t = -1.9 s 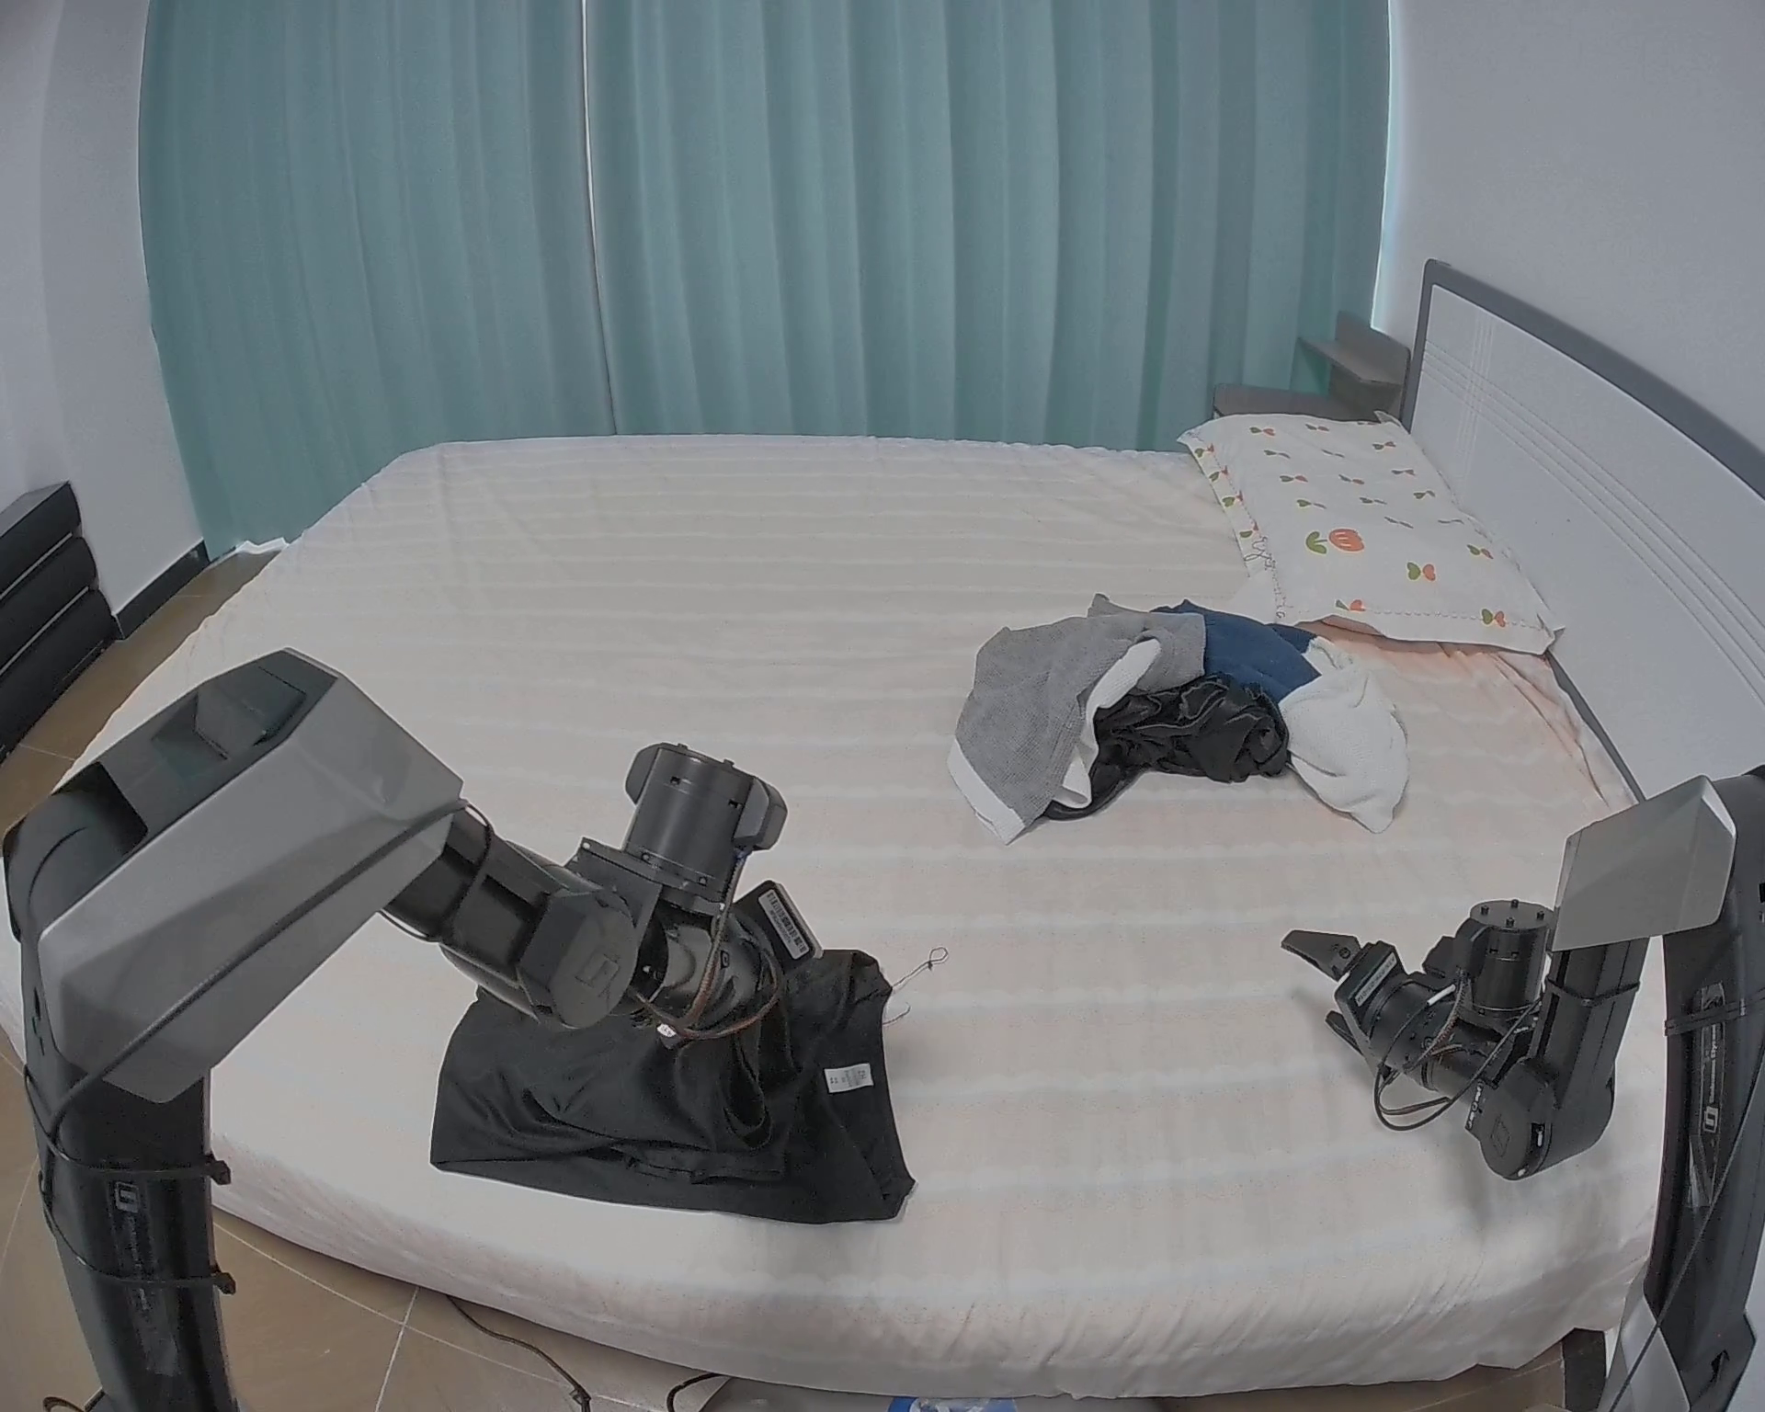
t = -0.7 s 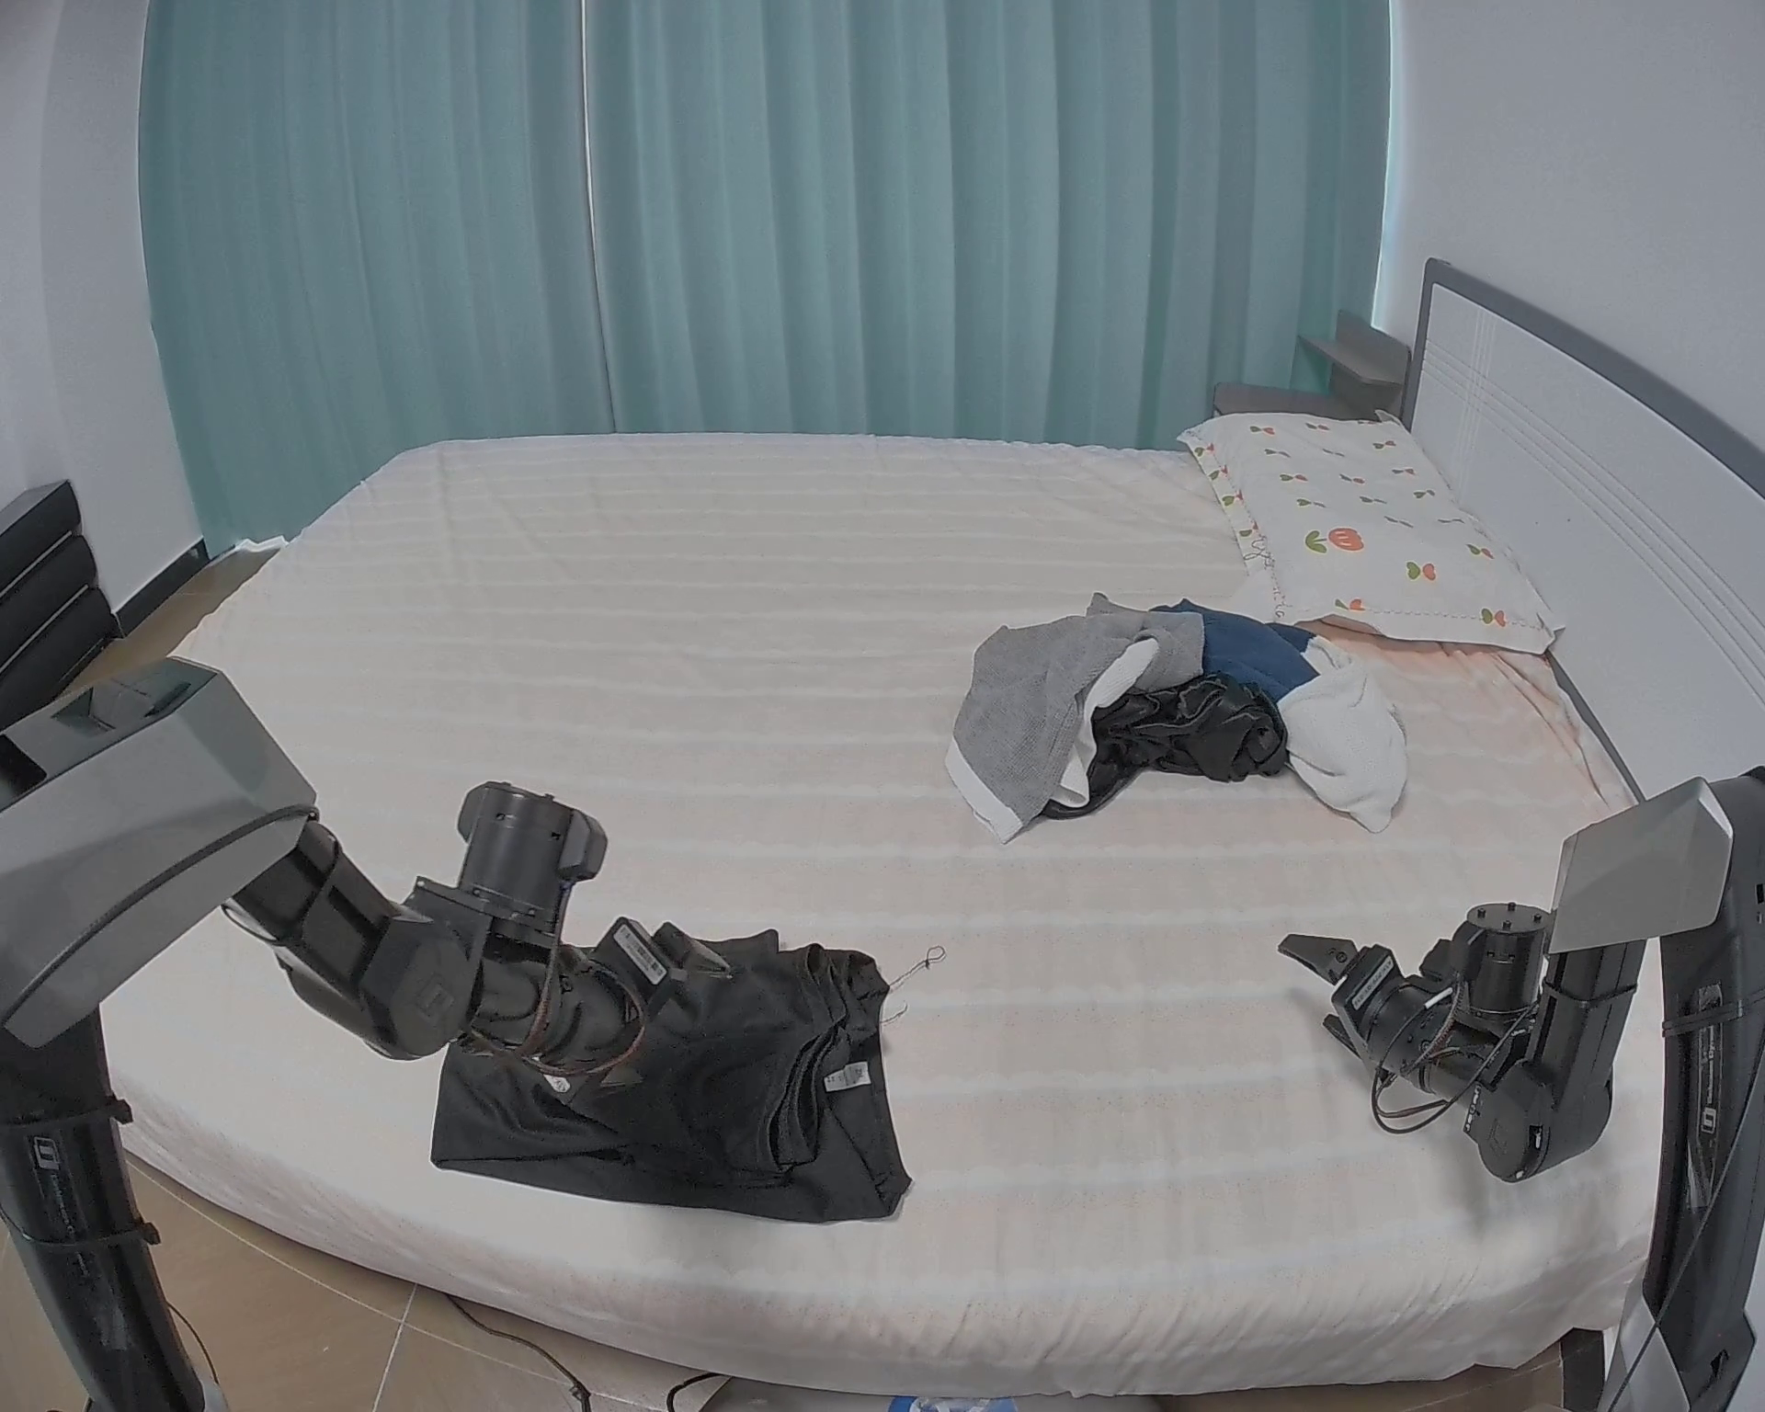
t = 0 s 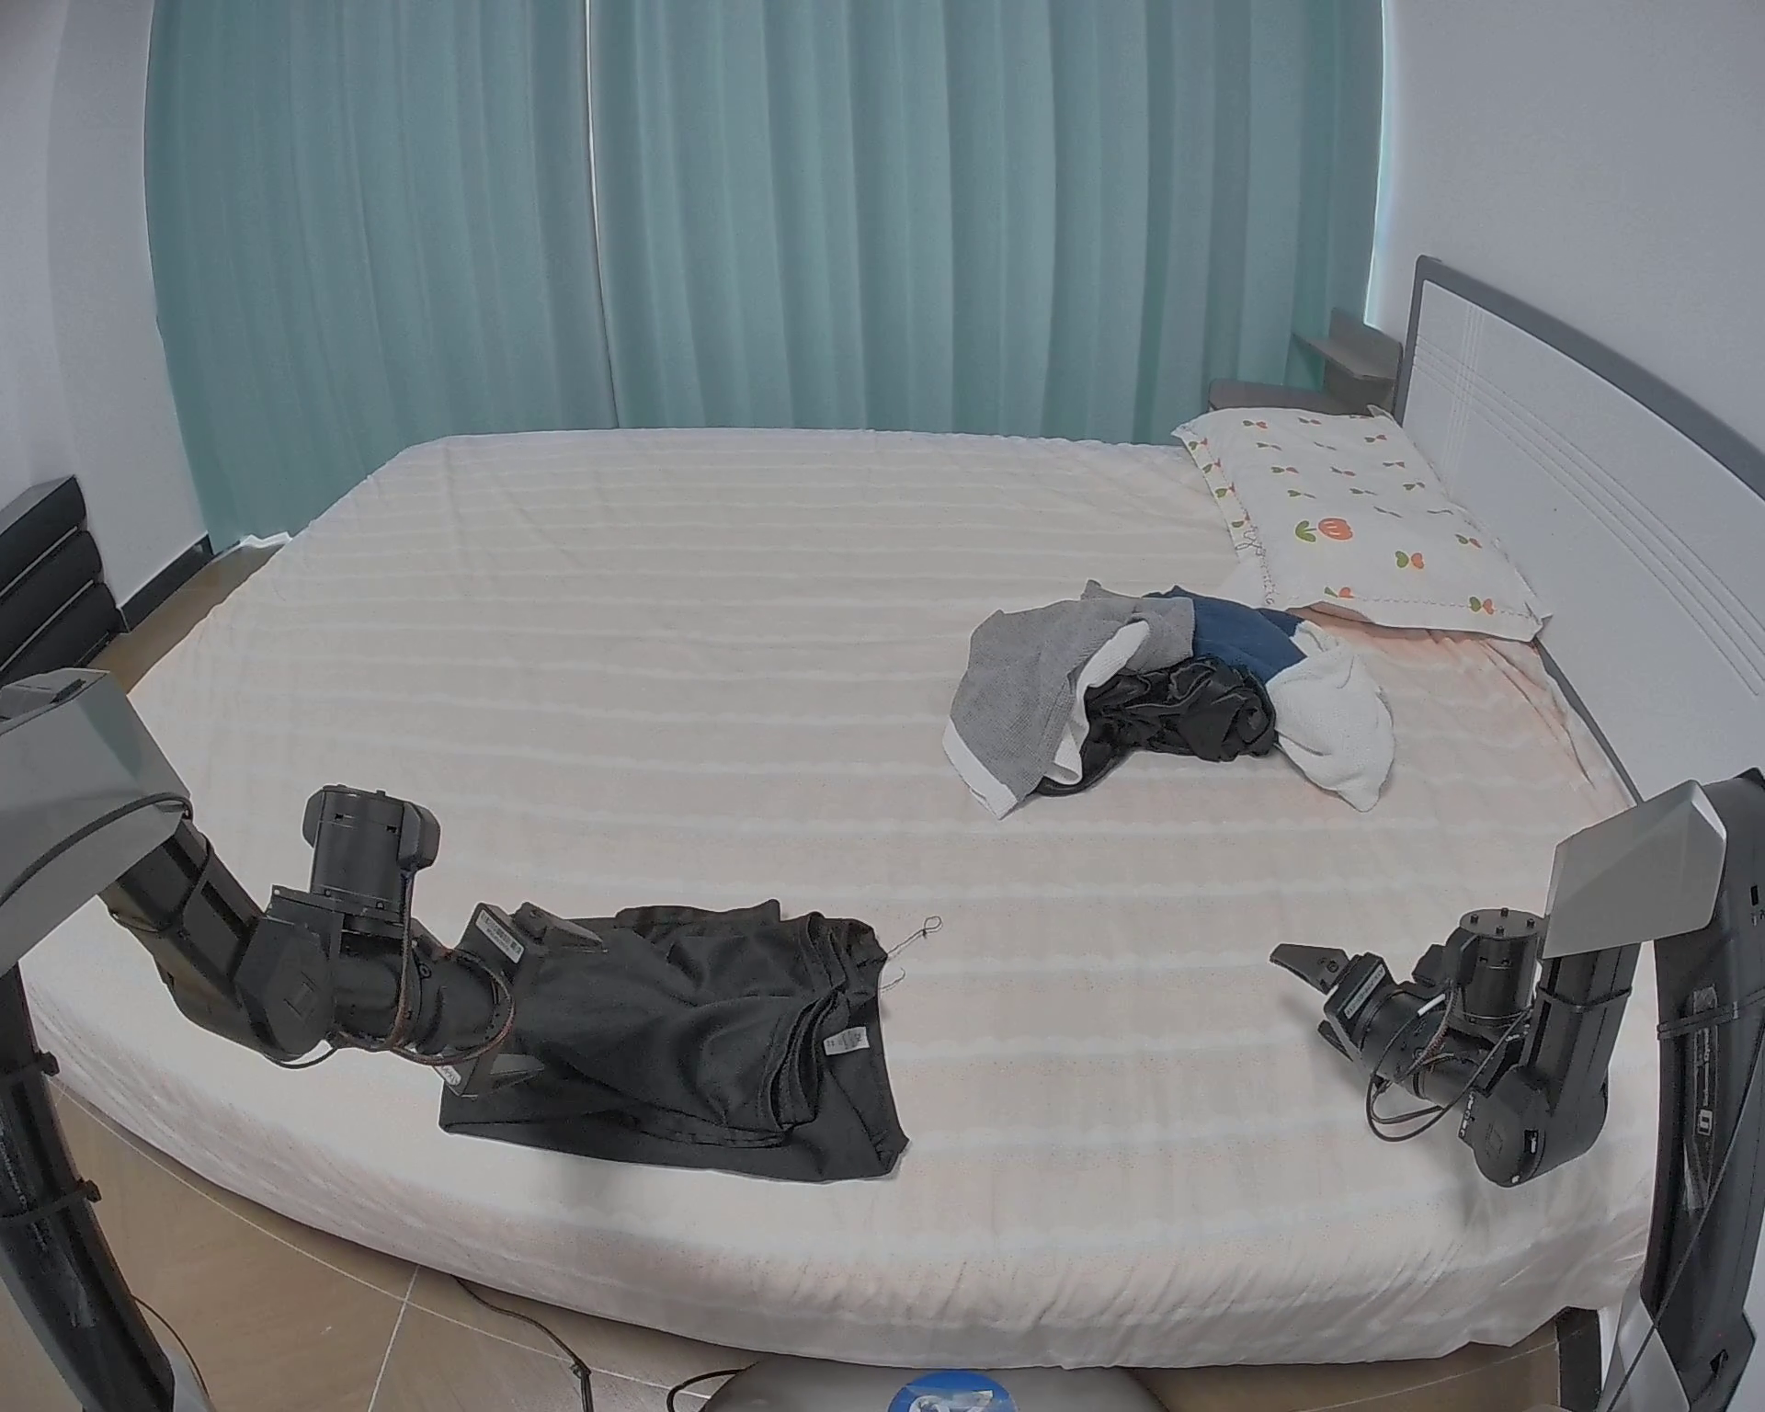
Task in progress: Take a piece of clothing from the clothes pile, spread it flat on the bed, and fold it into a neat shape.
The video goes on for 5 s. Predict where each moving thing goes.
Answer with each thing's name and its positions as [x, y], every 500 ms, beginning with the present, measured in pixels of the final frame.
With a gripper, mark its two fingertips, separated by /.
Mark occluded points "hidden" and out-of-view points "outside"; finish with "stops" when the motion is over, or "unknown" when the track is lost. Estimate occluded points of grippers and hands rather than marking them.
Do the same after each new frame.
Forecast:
black trousers: [676, 1040] [734, 1040] [855, 1040] [985, 1040] [1012, 1056] [1017, 1056] [1021, 1056] [1023, 1062] [1023, 1087] stops
robot's left gripper: [541, 1059]/[598, 945] [507, 1039]/[557, 922] [496, 1027]/[544, 910] [504, 1033]/[552, 918] [507, 1039]/[556, 925] stops
robot's right gripper: [1283, 945]/[1327, 1017] [1228, 964]/[1279, 1032] [1147, 995]/[1214, 1047] [1099, 1026]/[1180, 1048] [1104, 1038]/[1191, 1049] [1194, 1070]/[1199, 1070] [1234, 1091]/[1239, 1091] [1221, 1075]/[1300, 1077] [1182, 966]/[1257, 995] [1105, 940]/[1184, 969] [1134, 965]/[1144, 969]

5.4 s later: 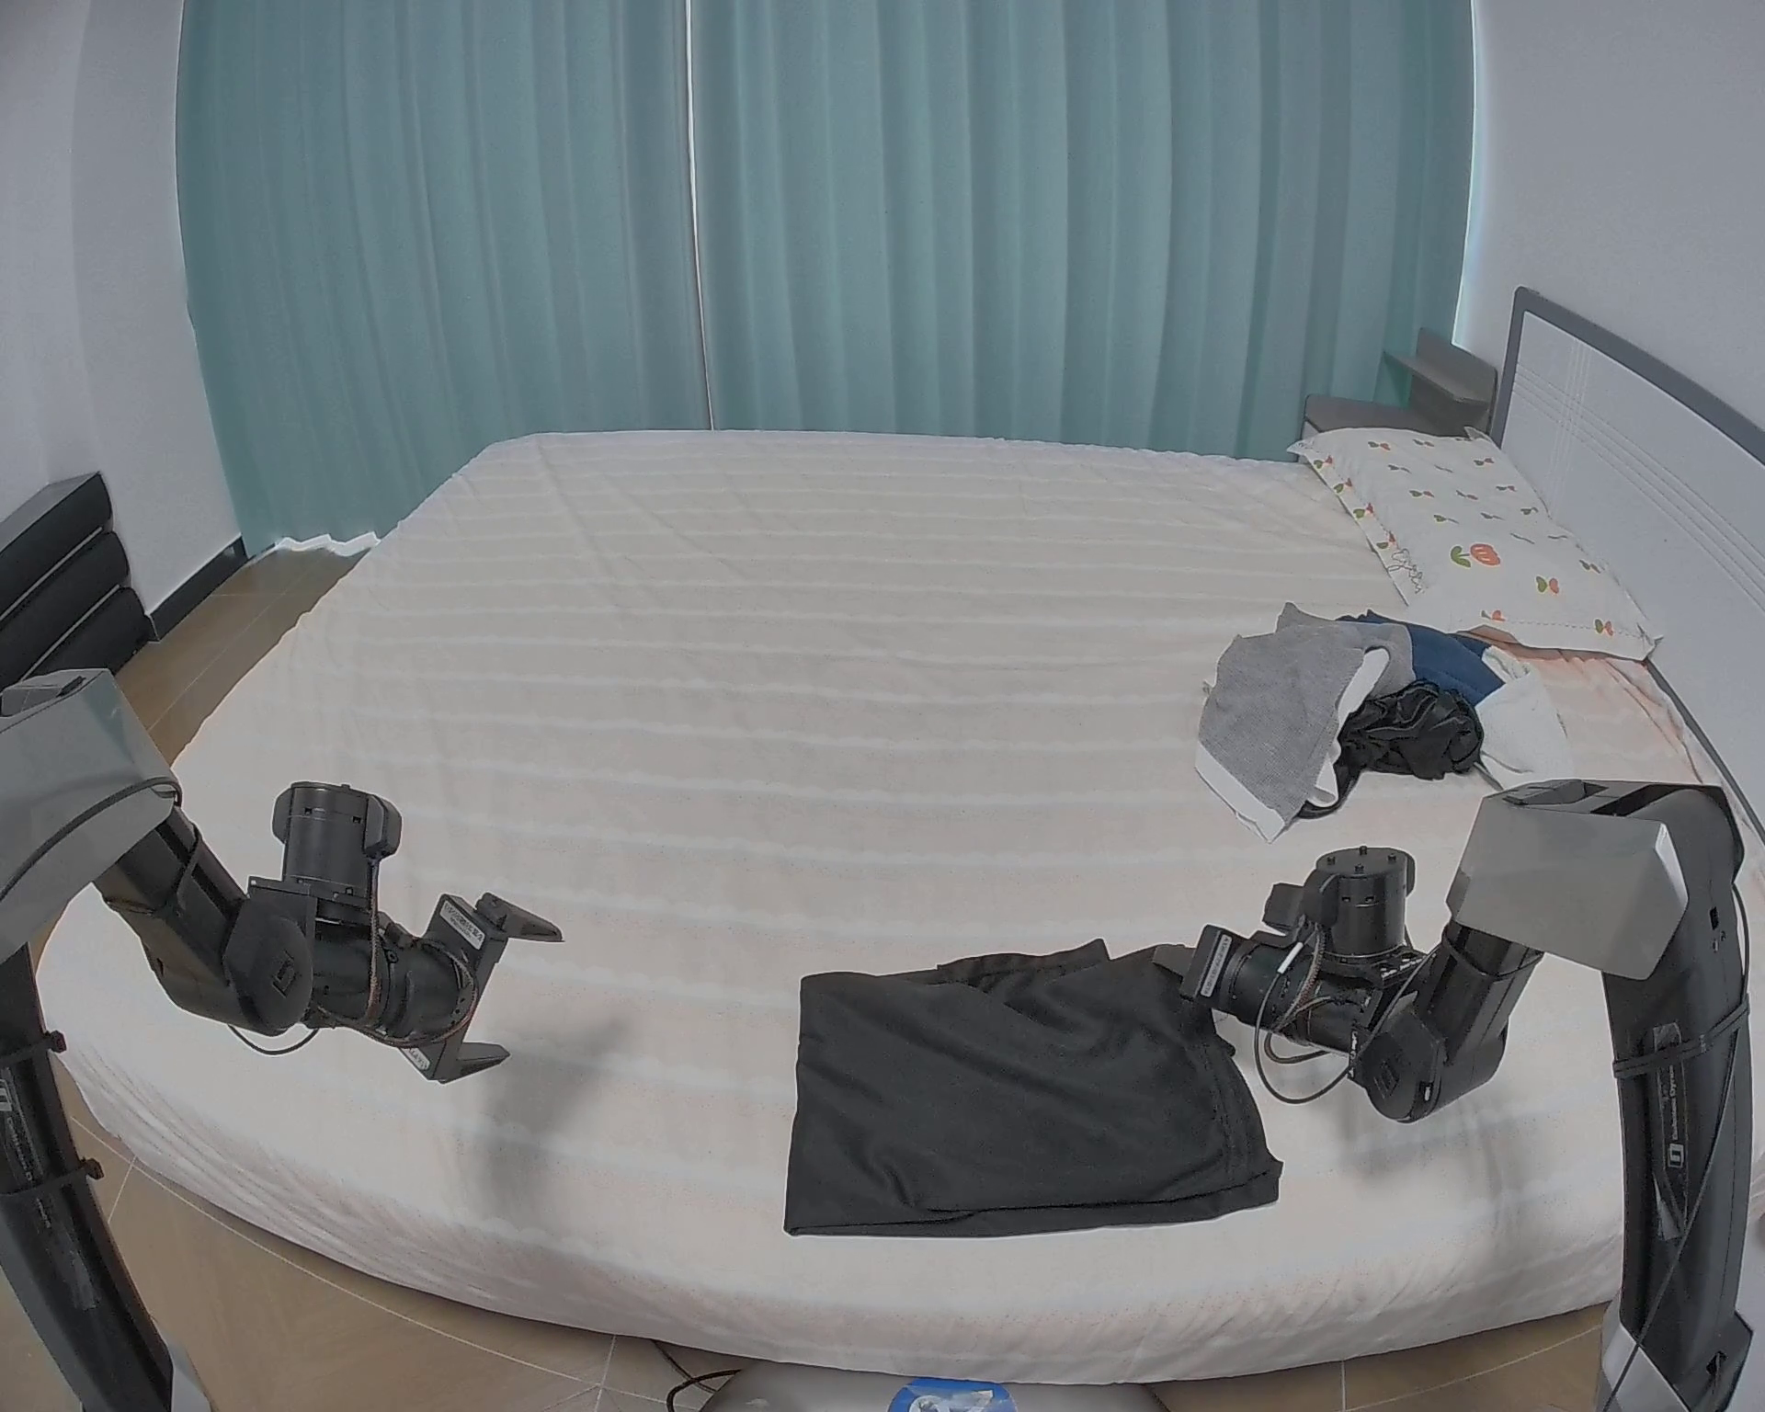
black trousers: [1023, 1095] [1025, 1092] [1026, 1089] [1026, 1086] [1023, 1067] [1018, 1048] [1020, 1051] [1021, 1051] [1022, 1051] [1023, 1047] [1020, 1026]
robot's right gripper: [1164, 943]/[1168, 945] [1189, 926]/[1193, 928] [1198, 928]/[1203, 931] [1188, 939]/[1261, 985] [1218, 1025]/[1293, 1059] [1187, 1050]/[1264, 1081] [1240, 1087]/[1245, 1089] [1255, 1089]/[1260, 1091] [1231, 1069]/[1293, 1098] [1273, 987]/[1327, 1050] [1281, 958]/[1326, 1029]

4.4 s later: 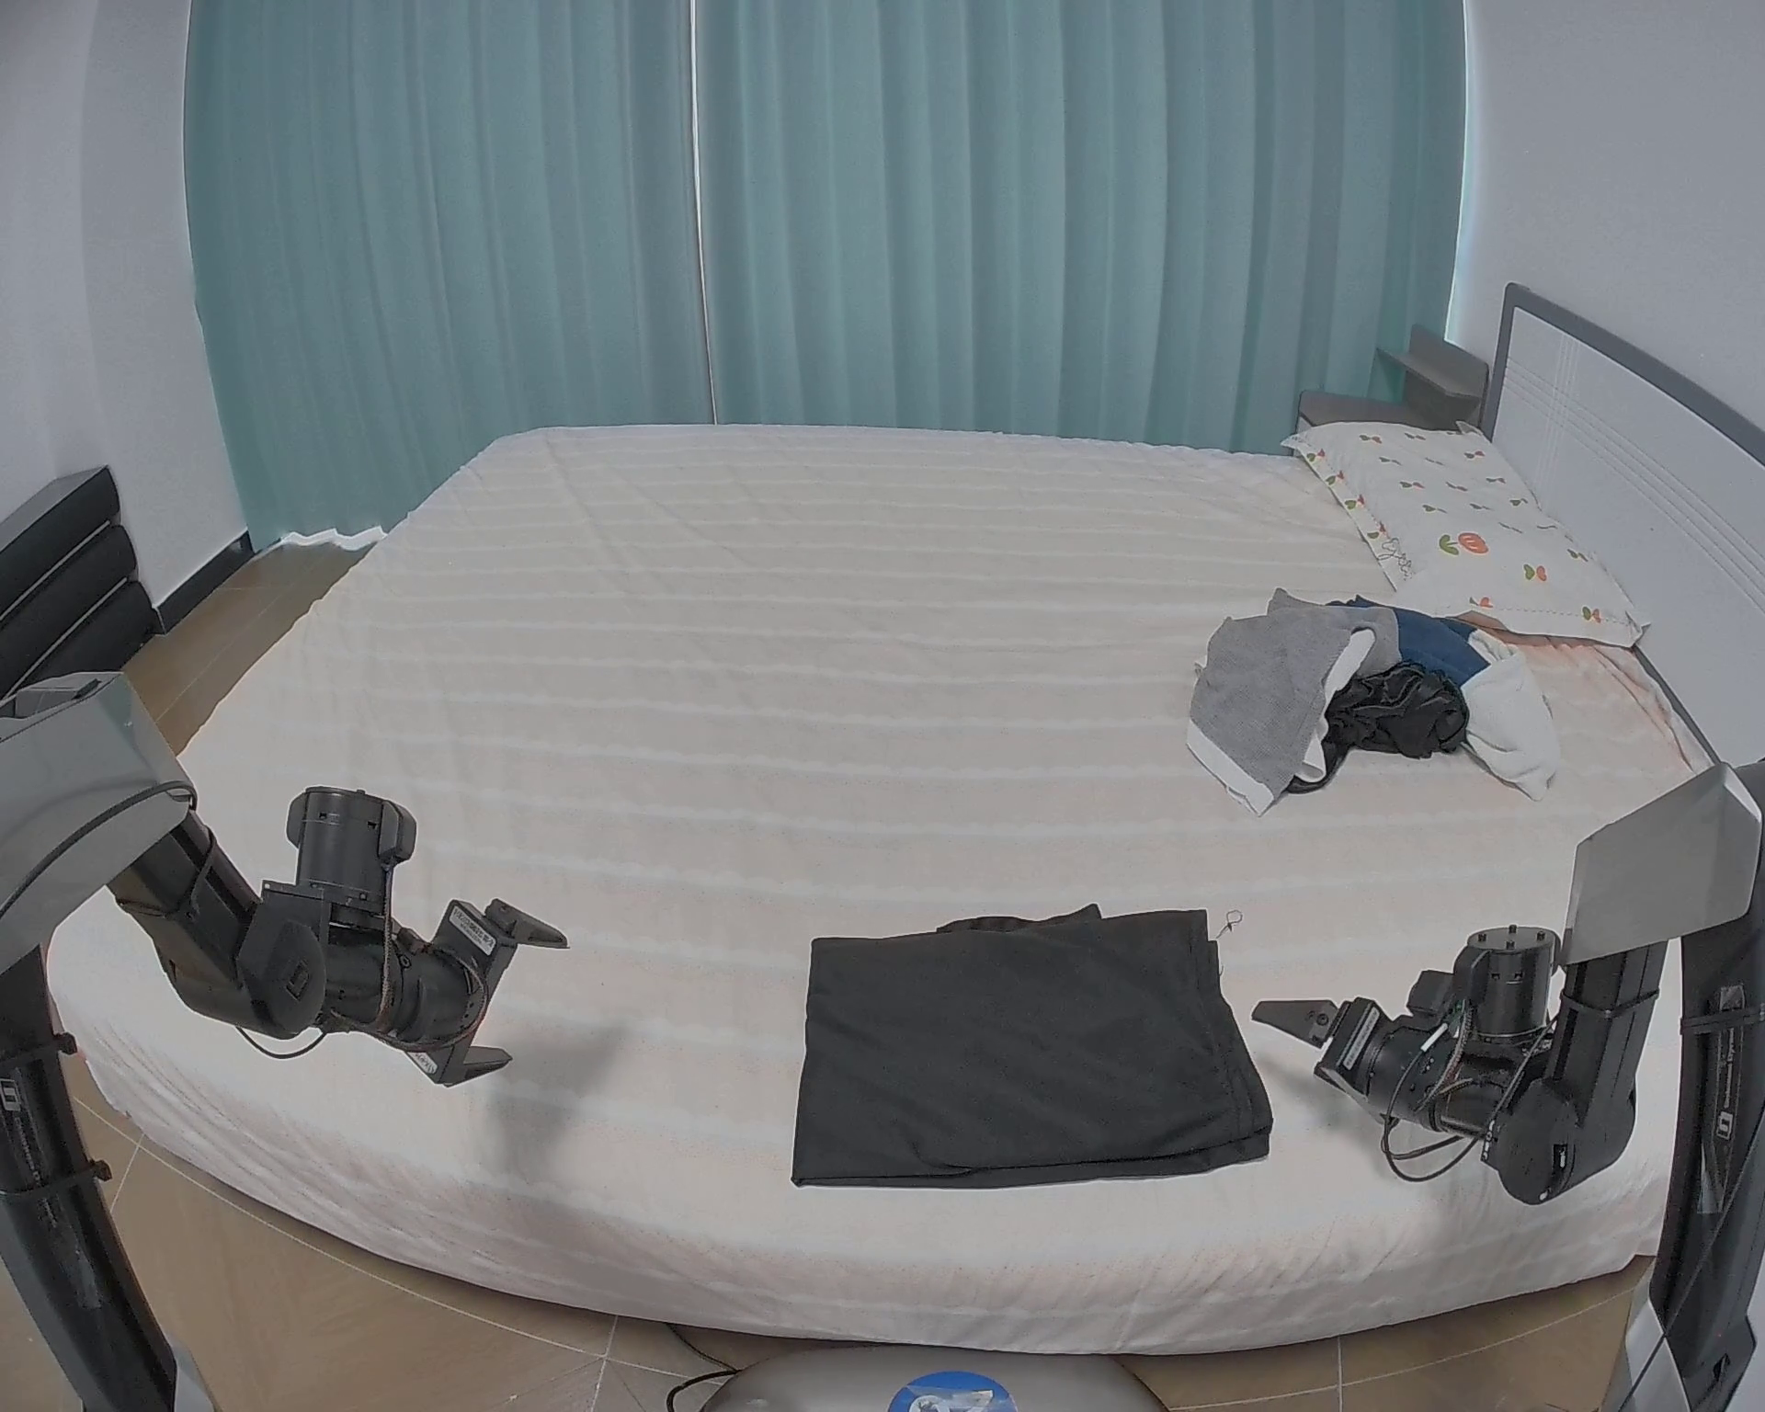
black trousers: [1023, 1051] [1021, 1030] [1005, 1007] [930, 1007] [863, 1012] stops
robot's left gripper: [509, 1051]/[562, 941] [515, 1050]/[569, 940] [541, 1049]/[595, 936] [562, 1040]/[618, 926] [566, 1013]/[624, 902] [587, 1008]/[674, 941] [620, 1005]/[708, 945] [625, 1011]/[715, 958] [660, 994]/[666, 990] [654, 991]/[660, 988] [643, 981]/[648, 977]
robot's right gripper: [1263, 1003]/[1322, 1060] [1281, 960]/[1326, 1031] [1278, 958]/[1323, 1028] [1277, 961]/[1322, 1031] stops

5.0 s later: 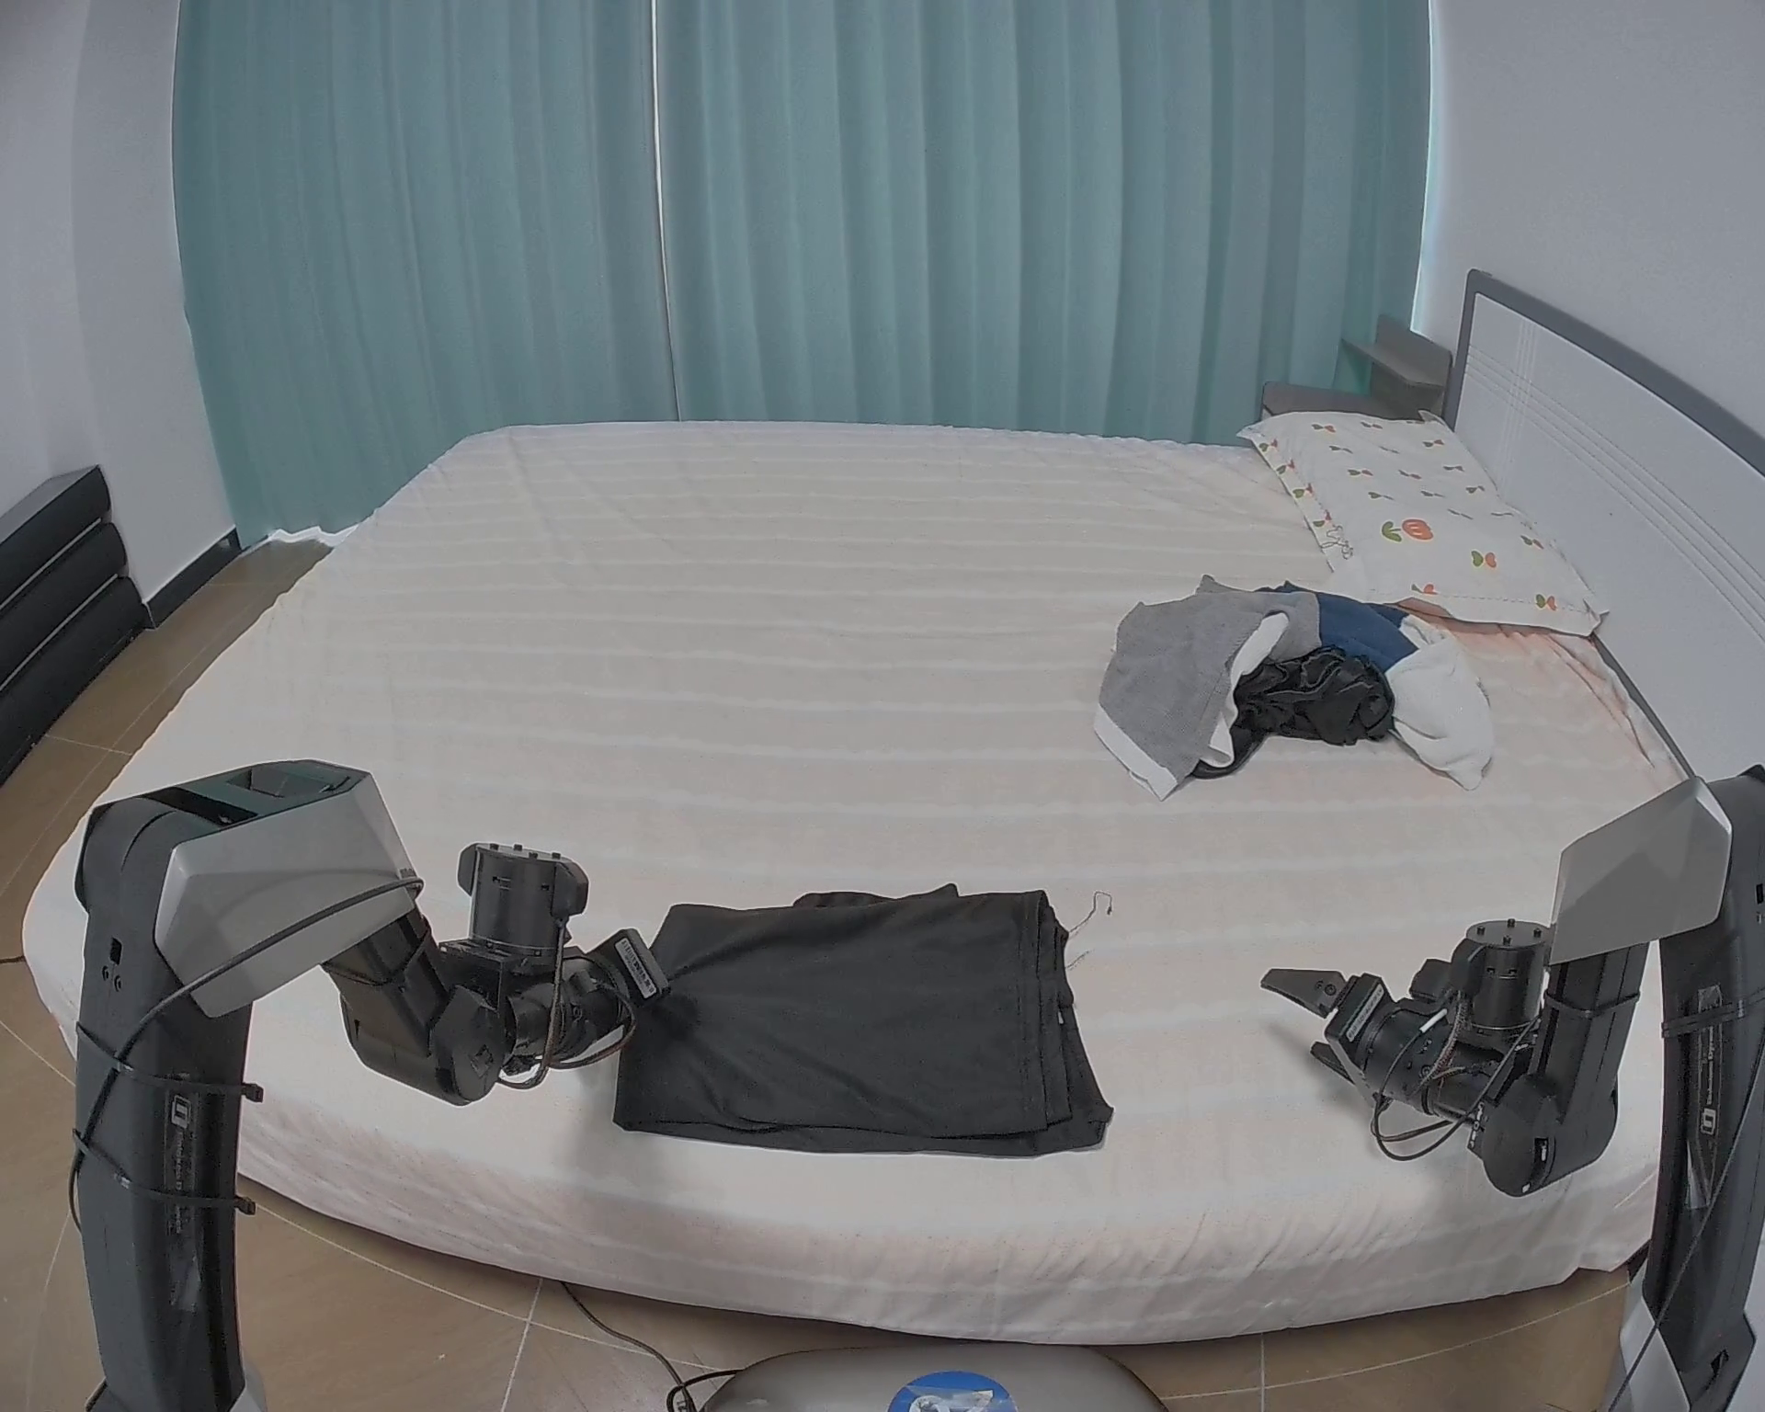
black trousers: [863, 1020] [849, 1020] [839, 1020] [834, 1018] [831, 1031] stops
robot's left gripper: [643, 981]/[648, 977] [629, 976]/[635, 972] [622, 976]/[627, 972] [616, 973]/[621, 969] [617, 970]/[623, 964] [551, 1004]/[625, 925] [467, 942]/[535, 851] [329, 868]/[406, 773] [153, 836]/[232, 766] [69, 937]/[146, 934] [70, 1125]/[195, 1229]
robot's right gripper: [1271, 970]/[1318, 1039] [1271, 971]/[1318, 1040] [1271, 972]/[1318, 1041] [1271, 971]/[1318, 1040] [1272, 972]/[1318, 1040] [1272, 974]/[1318, 1042] [1273, 969]/[1319, 1038] [1324, 876]/[1376, 944] [1478, 857]/[1536, 896] [1594, 1045]/[1658, 1020] [1654, 1204]/[1751, 1107]

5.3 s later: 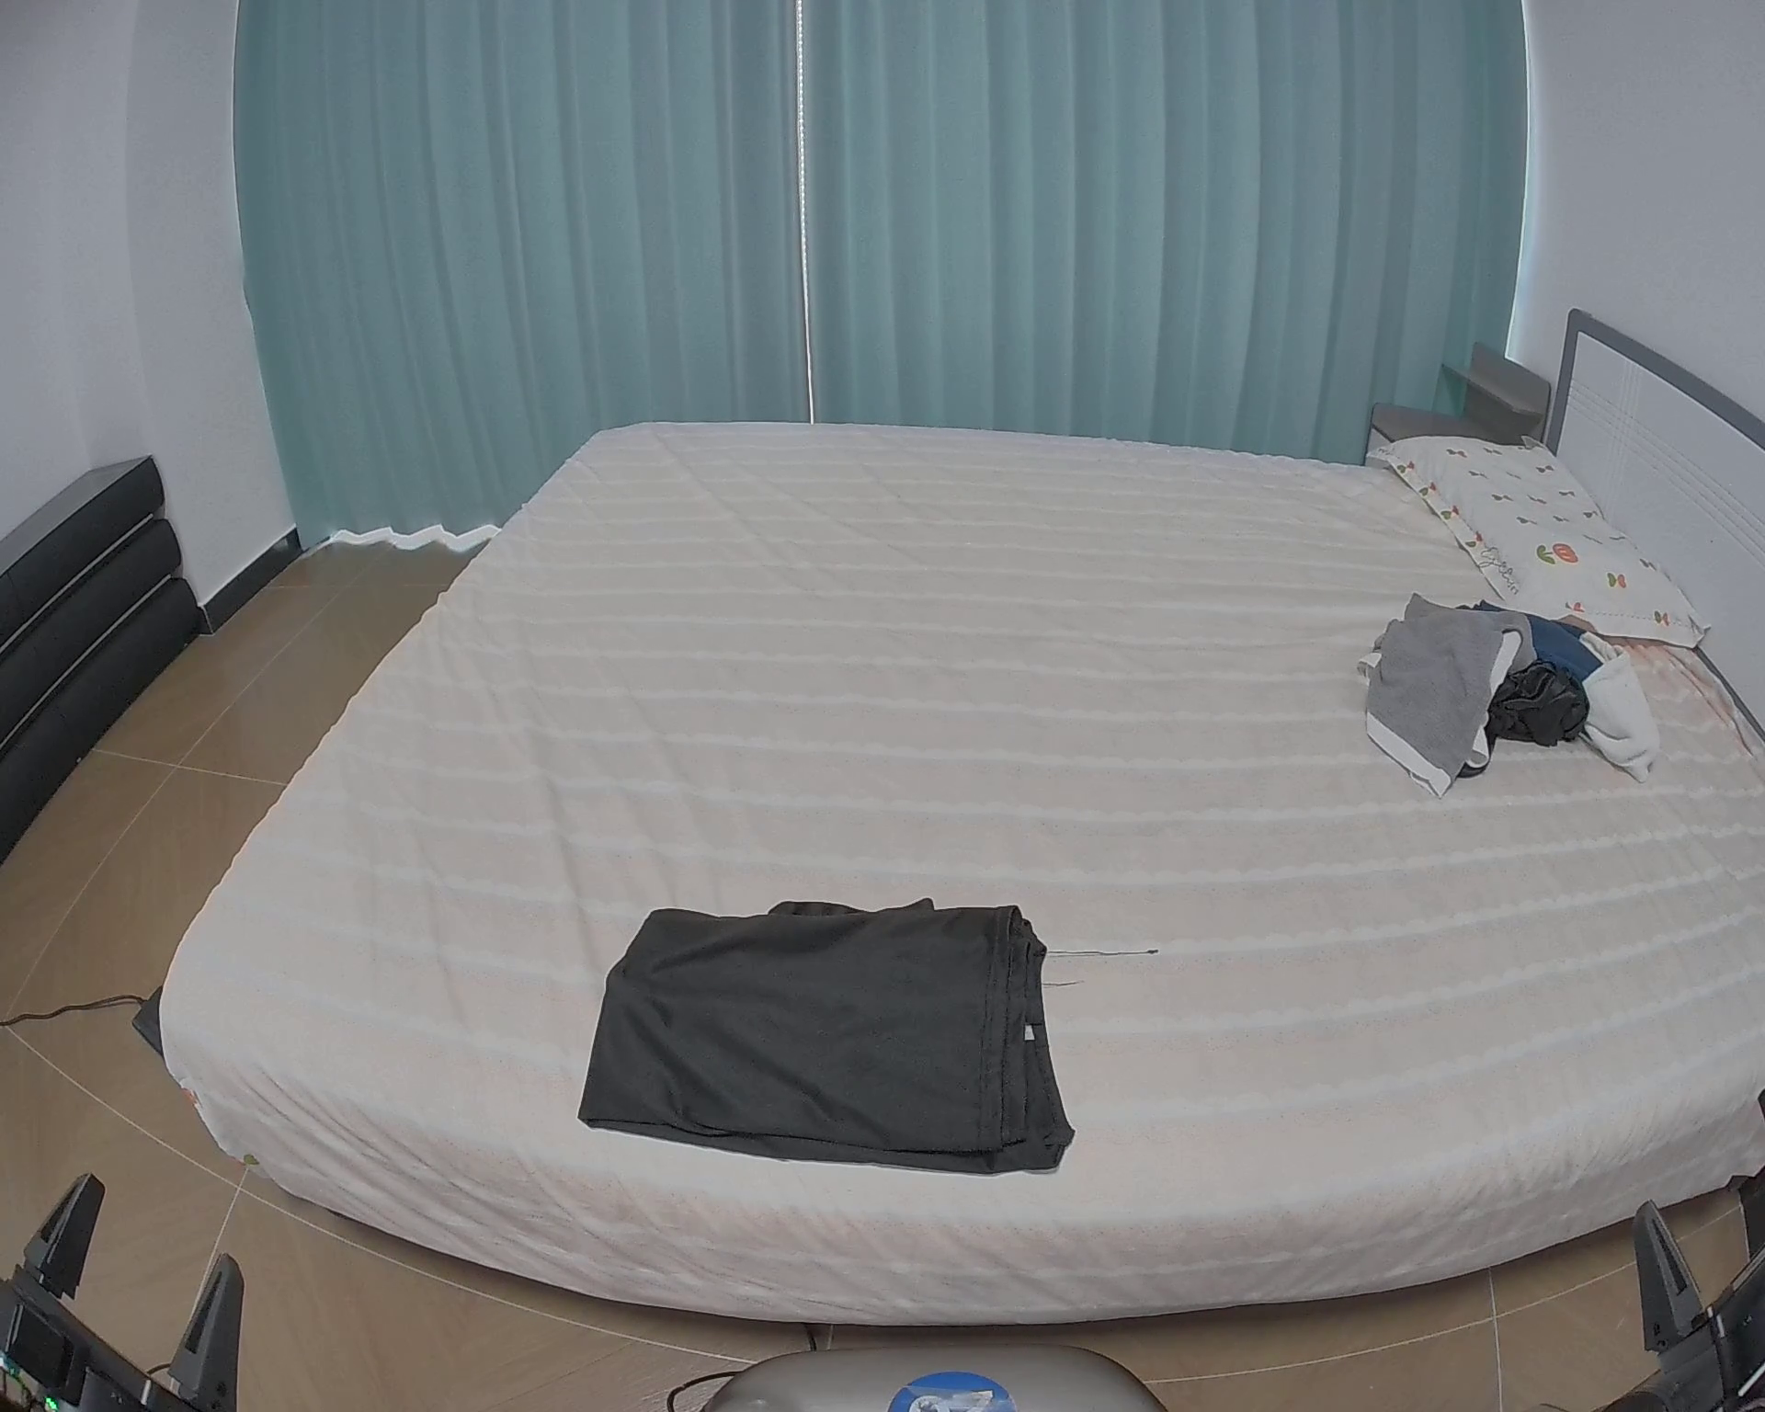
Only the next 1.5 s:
robot's right gripper: [1655, 1193]/outside [1640, 1208]/[1735, 1126] [1645, 1202]/[1751, 1115] [1646, 1200]/[1755, 1108]

